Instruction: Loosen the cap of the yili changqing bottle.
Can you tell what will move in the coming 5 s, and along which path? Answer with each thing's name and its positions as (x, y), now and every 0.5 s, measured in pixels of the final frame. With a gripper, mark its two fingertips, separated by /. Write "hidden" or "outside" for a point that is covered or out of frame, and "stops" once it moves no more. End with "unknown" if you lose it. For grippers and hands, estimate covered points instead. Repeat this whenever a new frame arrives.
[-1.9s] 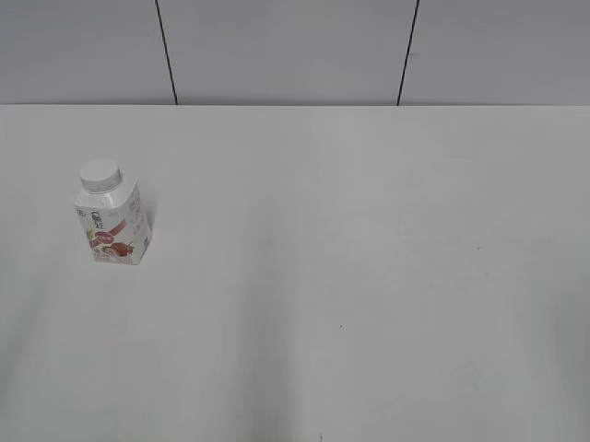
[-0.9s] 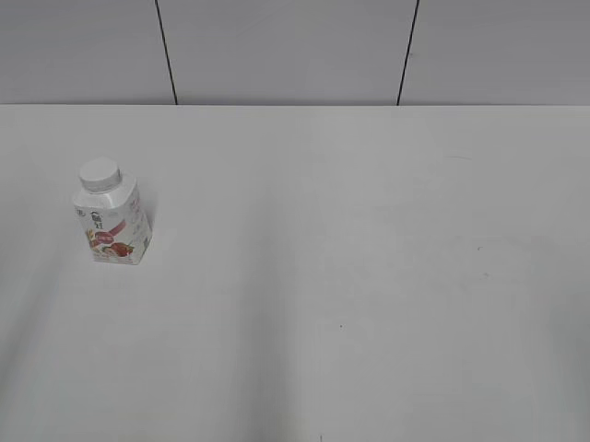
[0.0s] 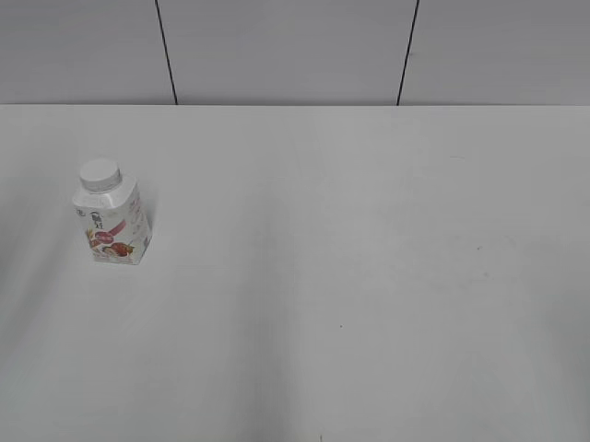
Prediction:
robot's left gripper: outside outside outside outside outside outside outside/(8, 194) (0, 176)/(13, 207) (21, 196)/(32, 225) (28, 205)/(38, 237) (72, 209)/(78, 246)

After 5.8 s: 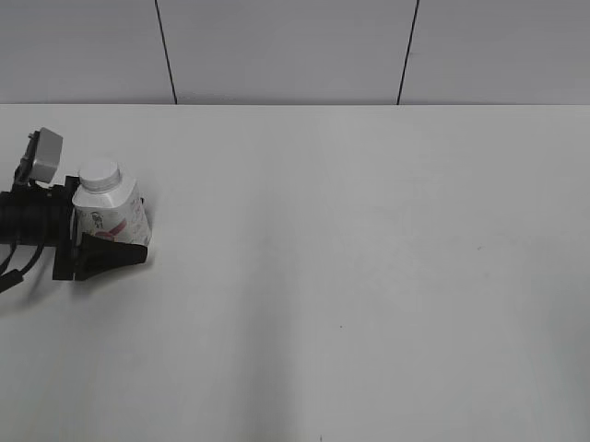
white Yili Changqing yogurt bottle: (113, 213) (117, 210) (135, 203) (168, 189) (203, 174) (237, 165) (268, 178) (287, 213) (291, 219) stops
robot's left gripper: (142, 214)/(142, 250) (151, 216)/(151, 242) (162, 214)/(164, 236) (217, 184)/(224, 204) (250, 172)/(259, 190) (271, 168)/(281, 191) (296, 175)/(310, 198) (312, 211)/(325, 235) (318, 222)/(330, 248) stops

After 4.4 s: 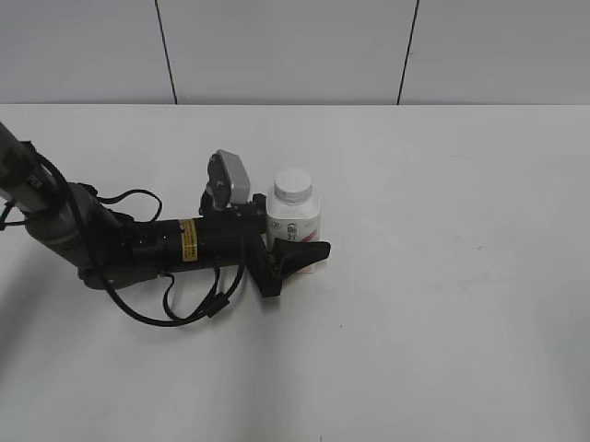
robot's right gripper: outside outside outside (570, 188)/outside (427, 146)/(469, 154) (343, 146)/(391, 155) (293, 163)/(345, 172) (277, 155)/(328, 164) (275, 178)/(326, 185) (269, 173)/(319, 180) (272, 182)/(317, 187)

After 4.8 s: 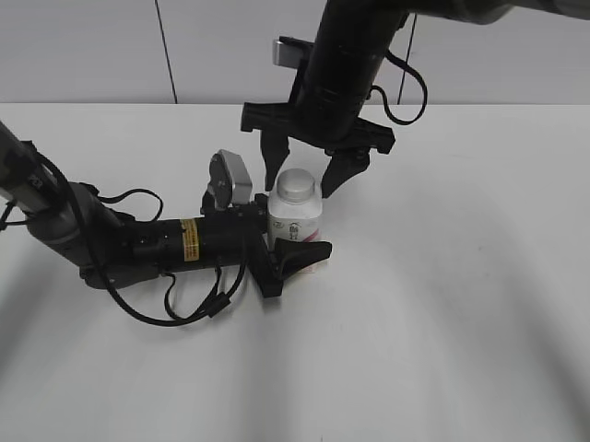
robot's right gripper: (269, 186)/(319, 191) (276, 185)/(316, 189) (274, 183)/(314, 187) (274, 183)/(314, 187) (276, 189)/(312, 192) (280, 195)/(309, 186) (288, 202)/(302, 181) (293, 203)/(298, 179) (298, 204)/(294, 178) stops

